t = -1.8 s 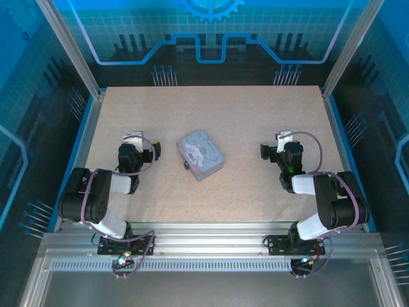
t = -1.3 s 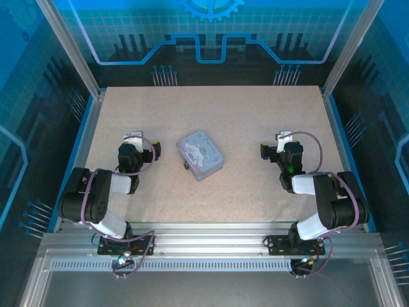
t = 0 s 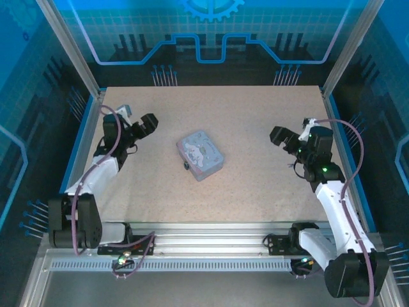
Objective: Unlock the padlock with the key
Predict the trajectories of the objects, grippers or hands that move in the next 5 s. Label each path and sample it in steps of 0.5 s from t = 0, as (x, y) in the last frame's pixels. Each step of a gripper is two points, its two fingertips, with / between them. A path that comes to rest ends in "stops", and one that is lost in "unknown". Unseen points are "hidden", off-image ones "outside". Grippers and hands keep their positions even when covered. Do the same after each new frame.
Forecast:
light blue cartoon tin box: (200, 155) (200, 155) (202, 157) (207, 163) (205, 163) (206, 154) (210, 148) stops
small dark padlock: (186, 165) (186, 165) (188, 167) (196, 176) (200, 180) (206, 171) (211, 164) stops
robot's left gripper: (138, 127)/(154, 118) (173, 134)/(187, 127) (186, 141)/(199, 137) (186, 156)/(197, 153) (184, 162)/(192, 159) (185, 162)/(193, 158) (190, 156)/(198, 152) (188, 155)/(199, 150) (180, 152)/(193, 148) (194, 171)/(208, 170) (202, 180)/(217, 181)
robot's right gripper: (275, 130)/(293, 139) (243, 164)/(260, 169) (235, 178)/(252, 183) (225, 177)/(236, 181) (218, 164)/(227, 168) (216, 149)/(226, 152) (219, 142)/(229, 145) (218, 142)/(230, 146) (234, 140)/(246, 144) (285, 147)/(295, 154) (291, 161)/(299, 166)

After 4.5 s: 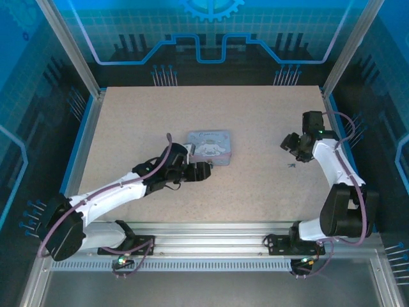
small silver keys on a ring: (291, 166) (291, 166) (291, 166) (291, 166) (291, 165) (281, 150) (254, 149) (235, 152) stops
robot's left gripper: (194, 171)/(209, 170) (203, 180)/(217, 181) (203, 179)/(218, 180) (202, 182)/(217, 182) (201, 183)/(216, 183) (202, 181)/(217, 180) (212, 157)/(220, 156) (226, 154)/(230, 154) (228, 155)/(231, 155) stops
robot's right gripper: (285, 147)/(296, 154) (291, 161)/(299, 166) (292, 162)/(298, 166) (291, 162)/(297, 167) (293, 164)/(294, 164) (287, 151)/(287, 151) (250, 141)/(251, 141) (239, 150)/(239, 150) stops

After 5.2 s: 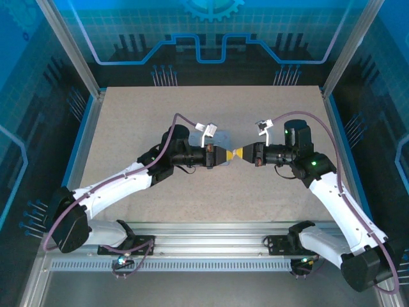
small silver keys on a ring: (233, 154) (234, 158) (234, 158) (234, 158) (235, 158) (236, 157) (237, 157) (236, 151) (230, 143) (224, 143) (224, 144)
robot's left gripper: (232, 156)/(232, 156) (230, 156)/(230, 156) (230, 157)/(230, 157) (230, 155)/(230, 155) (231, 156)/(231, 156) (232, 155)/(232, 155) (231, 154)/(232, 155) (216, 147)/(226, 145) (215, 148)/(224, 141) (219, 143)/(224, 137) (221, 140)/(222, 139)
robot's right gripper: (238, 152)/(238, 152) (239, 157)/(239, 157) (238, 158)/(240, 157) (238, 155)/(242, 154) (237, 156)/(239, 155) (237, 156)/(239, 155) (239, 157)/(239, 157) (241, 153)/(241, 153) (232, 144)/(233, 144) (224, 144)/(224, 144) (224, 145)/(225, 144)

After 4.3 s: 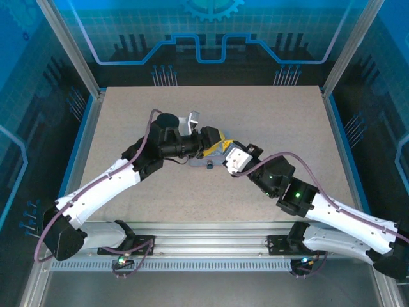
robot's left gripper: (217, 145)/(224, 138) (221, 141)/(223, 138) (221, 139)/(221, 139) (218, 138)/(218, 138) (215, 137)/(215, 137) (221, 142)/(221, 142) (222, 140)/(222, 140) stops
robot's right gripper: (226, 142)/(226, 142) (224, 144)/(225, 144) (225, 145)/(225, 145) (233, 148)/(244, 138) (233, 149)/(243, 146) (228, 147)/(232, 147) (226, 142)/(228, 143) (223, 145)/(225, 145) (223, 145)/(224, 145) (224, 145)/(224, 145) (226, 148)/(226, 148)

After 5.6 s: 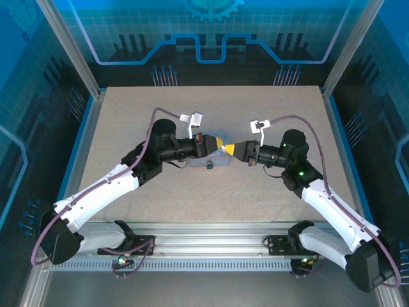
small silver keys on a ring: (224, 148) (225, 148) (224, 147) (222, 146) (221, 146) (219, 145) (217, 146) (216, 145) (218, 143) (218, 143) (230, 146)
robot's left gripper: (222, 143)/(222, 143) (222, 142)/(222, 142) (222, 141)/(222, 141) (220, 141)/(220, 141) (218, 139)/(218, 139) (216, 138)/(216, 138) (216, 137)/(216, 137) (216, 136)/(216, 136) (216, 136)/(216, 136) (215, 137)/(216, 137) (194, 147)/(206, 141)
robot's right gripper: (227, 147)/(227, 147) (228, 145)/(229, 144) (223, 147)/(224, 146) (223, 146)/(224, 145) (223, 147)/(225, 147) (225, 146)/(226, 146) (221, 144)/(222, 144) (219, 144)/(220, 144) (220, 143)/(220, 143) (220, 144)/(220, 144) (233, 148)/(233, 148)

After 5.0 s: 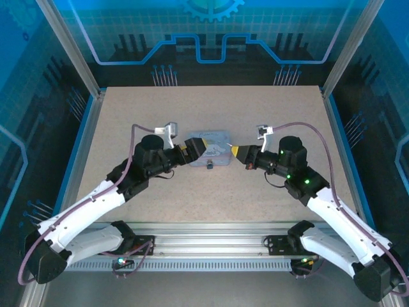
light blue cartoon tin box: (210, 148) (210, 148) (210, 148) (217, 151) (219, 152) (219, 152) (219, 150) (220, 148) (218, 147) stops
small dark padlock: (210, 165) (210, 165) (210, 165) (215, 167) (216, 168) (216, 168) (217, 167) (220, 165) (221, 163) (219, 161) (219, 161)
small silver keys on a ring: (231, 146) (241, 152) (248, 156) (248, 157) (251, 143) (249, 138) (247, 139) hidden hidden hidden hidden
robot's left gripper: (191, 148)/(205, 143) (175, 153)/(194, 144) (186, 138)/(202, 129) (198, 138)/(213, 131) (194, 147)/(211, 142) (207, 170)/(224, 172) (210, 167)/(228, 171) (216, 164)/(232, 169) (220, 164)/(235, 168) (220, 164)/(230, 165) (223, 165)/(231, 165)
robot's right gripper: (234, 148)/(234, 148) (243, 154)/(244, 154) (249, 158)/(250, 158) (250, 159)/(250, 159) (253, 146)/(253, 146) (252, 140)/(252, 140) (249, 142)/(249, 142) (245, 142)/(246, 143) (243, 144)/(243, 144) stops

